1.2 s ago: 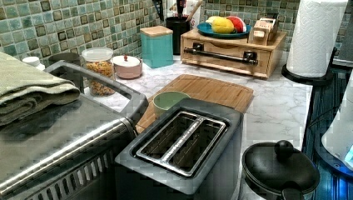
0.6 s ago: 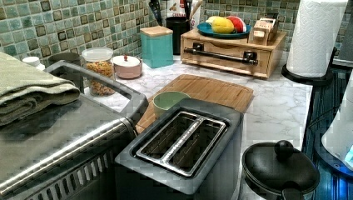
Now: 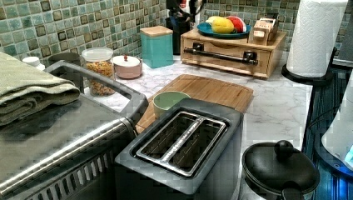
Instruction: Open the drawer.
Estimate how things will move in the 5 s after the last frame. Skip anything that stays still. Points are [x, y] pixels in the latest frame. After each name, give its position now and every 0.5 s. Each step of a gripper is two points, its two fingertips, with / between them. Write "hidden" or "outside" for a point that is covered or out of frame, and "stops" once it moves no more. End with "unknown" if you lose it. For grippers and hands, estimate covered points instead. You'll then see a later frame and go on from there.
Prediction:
wooden drawer with black handle: [231, 51] [231, 51] [231, 51] [231, 51] [231, 51] [231, 51] [231, 51] [231, 51] [230, 52] [222, 59] [216, 65]
robot gripper: [176, 28]/[192, 23] [201, 39]/[216, 29] [204, 42]/[218, 32] [207, 45]/[220, 35] [204, 51]/[215, 41] [205, 63]/[215, 52] [209, 73]/[218, 61] [206, 74]/[217, 62] [200, 72]/[214, 62] [189, 82]/[204, 70] [183, 89]/[197, 77]

